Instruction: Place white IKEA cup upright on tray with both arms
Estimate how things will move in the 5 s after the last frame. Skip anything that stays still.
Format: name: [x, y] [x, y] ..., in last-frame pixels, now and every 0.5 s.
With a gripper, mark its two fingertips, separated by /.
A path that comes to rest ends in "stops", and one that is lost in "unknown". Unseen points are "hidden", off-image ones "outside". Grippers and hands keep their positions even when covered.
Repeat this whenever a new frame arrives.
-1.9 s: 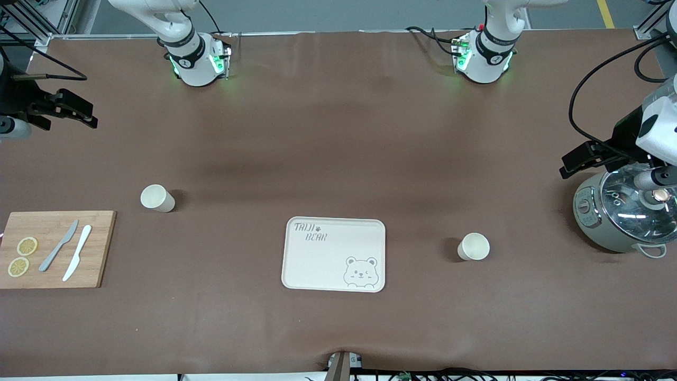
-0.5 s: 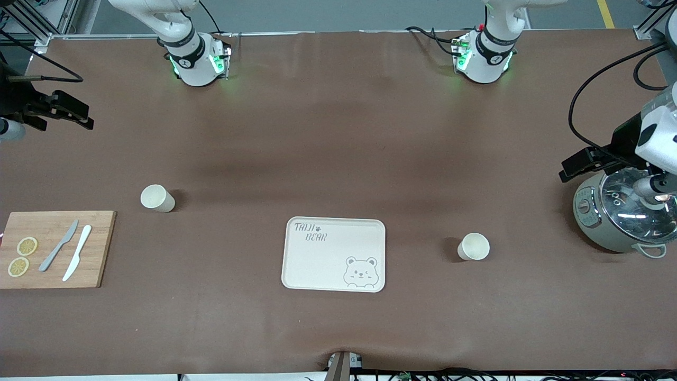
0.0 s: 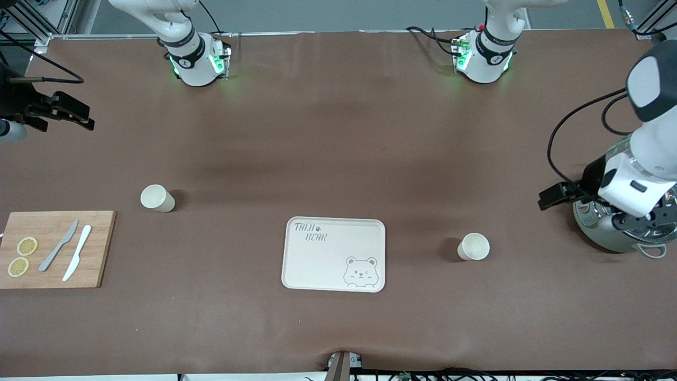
robot's left gripper: [541, 207]/[578, 201] [515, 231]/[550, 225] [499, 252]/[533, 247] [482, 253]/[517, 253] [480, 253]/[513, 252] [477, 251]/[509, 250] [480, 251]/[511, 249] [476, 248]/[506, 247] [473, 250]/[502, 248] [474, 250]/[496, 249] [481, 251]/[484, 251]

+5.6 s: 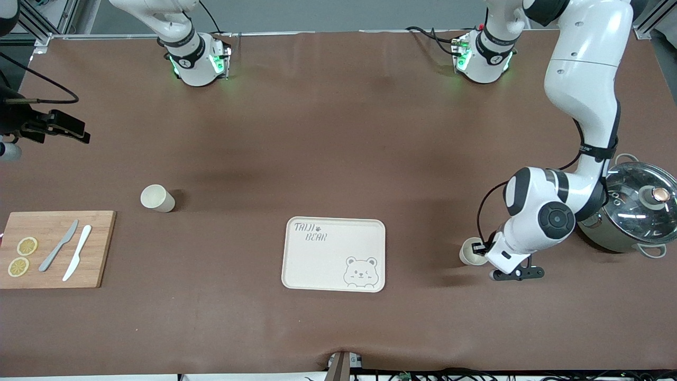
white cup: [475, 252] [492, 243] [483, 226] [433, 220] [390, 225] [374, 236] [363, 243] stops
robot's left gripper: [482, 253]/[483, 252] [500, 245]/[501, 244] [499, 226]/[500, 226] [443, 220]/[444, 220] [398, 225]/[399, 224] [381, 237]/[383, 236] [370, 243]/[371, 243] stops
robot's right gripper: [46, 139]/[88, 139] [51, 148]/[92, 148] [49, 153]/[88, 155] [47, 157]/[85, 160] [50, 166]/[88, 169] [64, 180]/[99, 183] [77, 185]/[110, 188] [90, 188]/[121, 192] [101, 193]/[130, 197] [108, 194]/[137, 198] [116, 195]/[143, 198]

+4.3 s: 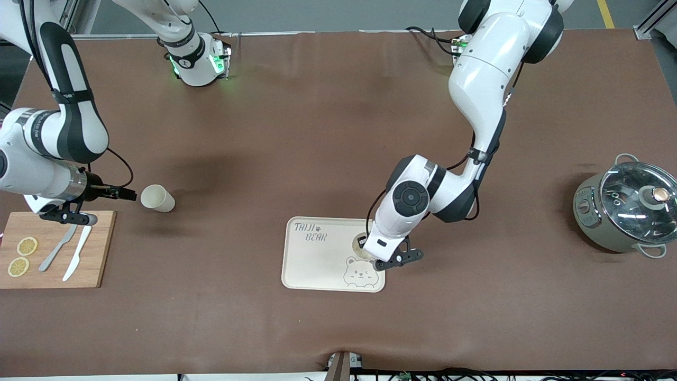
white cup: [158, 198] [158, 198] [158, 198] [158, 198] [157, 198] [157, 199] [161, 201] [171, 207] [182, 213] [216, 222] [250, 232]
robot's left gripper: [373, 245]/[374, 245] [373, 244]/[374, 244] [371, 244]/[372, 244] [370, 245]/[372, 244] [366, 246]/[376, 243] [358, 250]/[385, 243] [367, 240]/[398, 232] [449, 202]/[488, 202] [532, 197]/[573, 200] [575, 207]/[617, 208] [592, 205]/[634, 203]
robot's right gripper: [105, 193]/[133, 197] [112, 194]/[140, 198] [121, 195]/[145, 198] [130, 195]/[149, 197] [137, 196]/[148, 197] [143, 197]/[144, 197] [146, 198]/[147, 198] [146, 203]/[147, 203] [168, 209]/[168, 209] [196, 216]/[196, 216] [243, 225]/[244, 225]

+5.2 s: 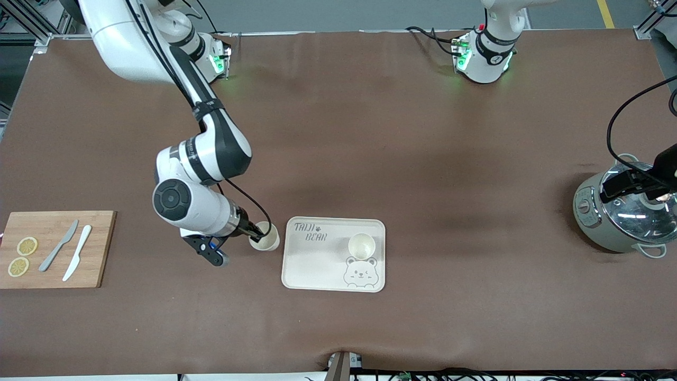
white cup: [264, 236] [273, 240] [291, 234] [304, 232] stops
robot's left gripper: [603, 200]/[645, 197] [588, 196]/[628, 191] [571, 195]/[611, 191] [569, 195]/[609, 191] [567, 195]/[606, 190] [564, 196]/[603, 191] [564, 196]/[603, 192] [565, 197]/[604, 192] [562, 198]/[601, 193] stops
robot's right gripper: [254, 229]/[255, 229] [264, 233]/[264, 234] [283, 227]/[283, 228] [296, 224]/[296, 224] [297, 226]/[298, 227] [288, 223]/[302, 233] [279, 217]/[303, 233] [246, 221]/[271, 240] [200, 207]/[229, 225] [180, 206]/[212, 219] [141, 194]/[177, 201]

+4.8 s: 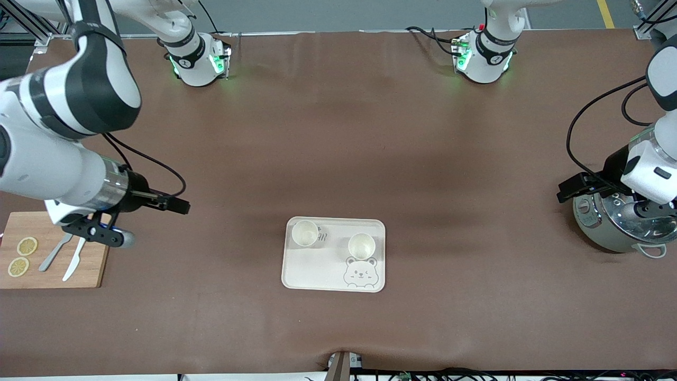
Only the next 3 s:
robot's right gripper: [153, 199]/[187, 209] [116, 185]/[154, 188] [83, 167]/[124, 164] [55, 148]/[100, 143] [53, 139]/[97, 134] stops

